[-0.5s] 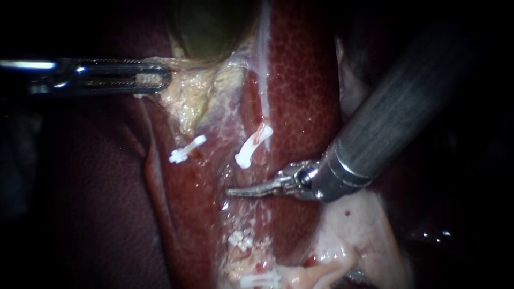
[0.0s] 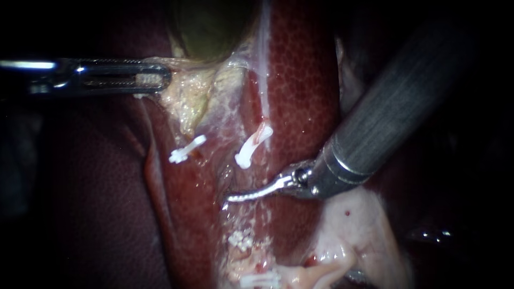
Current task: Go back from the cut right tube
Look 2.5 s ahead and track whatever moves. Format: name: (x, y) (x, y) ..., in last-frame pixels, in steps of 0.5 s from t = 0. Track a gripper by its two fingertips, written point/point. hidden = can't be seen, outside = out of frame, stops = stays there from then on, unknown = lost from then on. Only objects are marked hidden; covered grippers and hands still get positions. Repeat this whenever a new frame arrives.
green gallbladder with fatty neck: (206, 55) (206, 55) (206, 55) (207, 56) (215, 64) (217, 66)
white surgical clip: (187, 149) (187, 149) (188, 150) (190, 150) (223, 163) (230, 163)
left gripper: (170, 75)/(169, 82) (170, 75)/(169, 82) (172, 75)/(171, 83) (174, 76)/(173, 83) (205, 102)/(204, 109) (214, 104)/(214, 113)
right gripper: (228, 195)/(227, 200) (243, 196)/(242, 215) (276, 168)/(279, 197) (310, 140)/(316, 180) stops

